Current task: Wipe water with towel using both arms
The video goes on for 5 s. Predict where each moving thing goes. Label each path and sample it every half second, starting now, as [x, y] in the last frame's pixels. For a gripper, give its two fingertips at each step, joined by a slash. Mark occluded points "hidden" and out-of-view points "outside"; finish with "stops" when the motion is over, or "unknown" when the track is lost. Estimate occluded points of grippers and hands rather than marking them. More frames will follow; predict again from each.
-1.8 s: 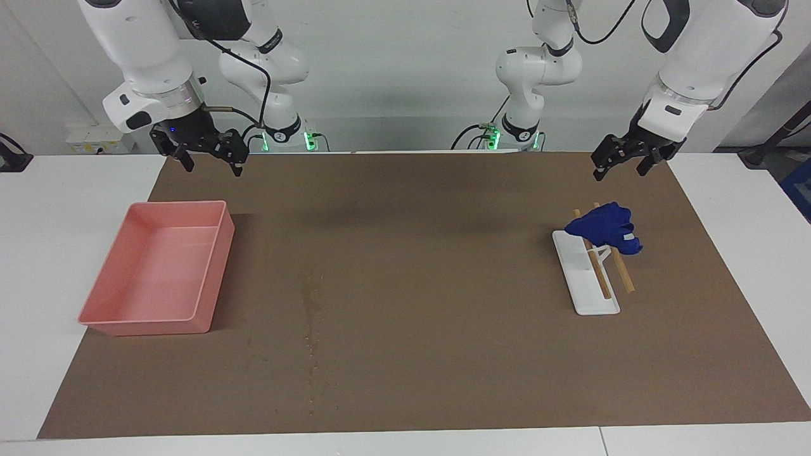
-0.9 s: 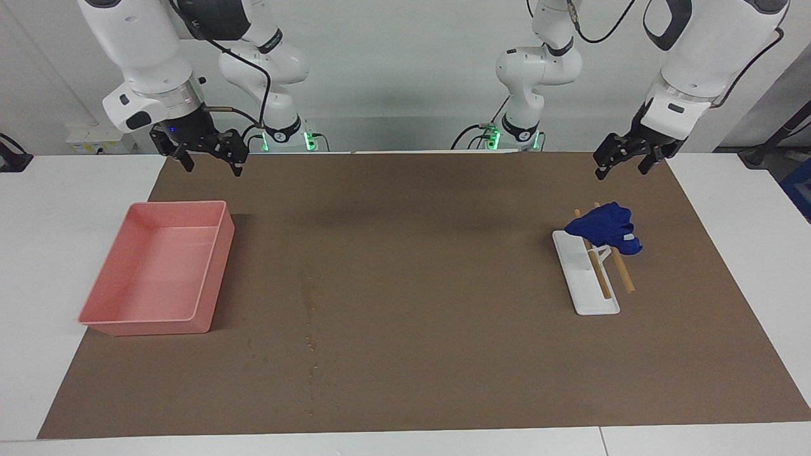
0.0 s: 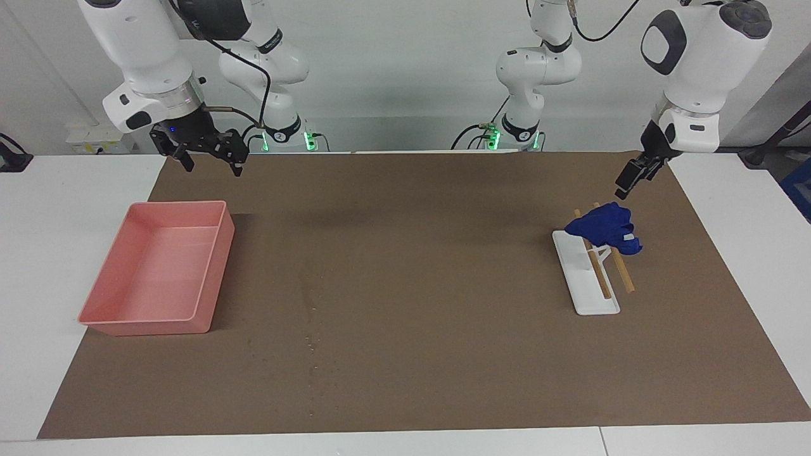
blue towel: [606, 228] [606, 228] [606, 228] [604, 229] [601, 231] [590, 223] [557, 215] [504, 209] [446, 186] [402, 165] [397, 162]
robot's left gripper: [619, 197]/[644, 179] [608, 211]/[631, 193] [609, 232]/[631, 215] [601, 240]/[623, 224] [608, 238]/[616, 232] [608, 226]/[614, 220] [562, 222]/[566, 216] [501, 211]/[501, 204] [456, 192]/[454, 185] [408, 167]/[406, 161] [403, 165]/[401, 159]
robot's right gripper: [193, 168]/[238, 173] [193, 168]/[238, 173] [193, 168]/[238, 173] [193, 168]/[238, 173] [193, 168]/[238, 173] [193, 168]/[238, 173] [197, 170]/[239, 174] [271, 163]/[304, 175] [347, 171]/[365, 192] [380, 171]/[392, 195] [383, 176]/[393, 194]

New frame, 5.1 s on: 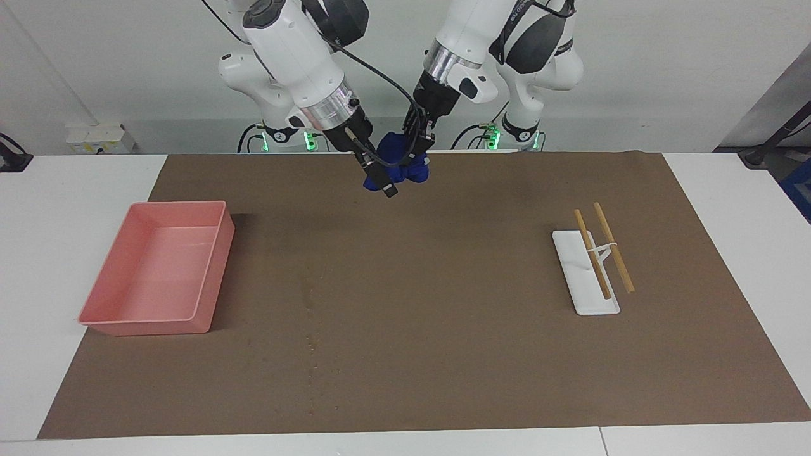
blue towel: [397, 162] [398, 165] [390, 184] [345, 241] [317, 304] [292, 363] [303, 361] [307, 341] [311, 307] [312, 265] [312, 244]
robot's left gripper: [403, 166]/[401, 159] [403, 168]/[402, 161] [420, 179]/[416, 159] [504, 199]/[511, 173] [573, 196]/[593, 174] [609, 193]/[639, 175] [616, 185]/[653, 174] [614, 184]/[652, 173] [611, 185]/[648, 175] [607, 188]/[645, 178] [601, 188]/[639, 179]
robot's right gripper: [384, 178]/[392, 193] [386, 185]/[388, 190] [378, 191]/[380, 195] [331, 235]/[333, 239] [298, 332]/[300, 336] [274, 384]/[277, 388] [291, 368]/[294, 372] [297, 344]/[300, 348] [298, 310]/[302, 313] [301, 264]/[306, 266] [299, 243]/[304, 245]

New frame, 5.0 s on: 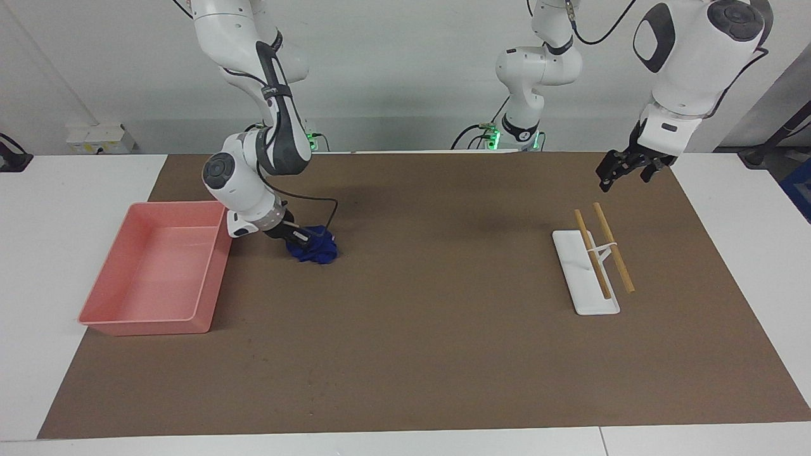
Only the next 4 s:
blue towel: [312, 244] [279, 217] [214, 211] [160, 236] [173, 240] [185, 244] stops
robot's right gripper: [299, 243]/[304, 245] [256, 217]/[260, 219] [172, 215]/[177, 218] [146, 240]/[152, 242] [155, 237]/[175, 243] [148, 208]/[189, 213] [180, 178]/[226, 183] [182, 171]/[228, 177] [184, 168]/[229, 174]

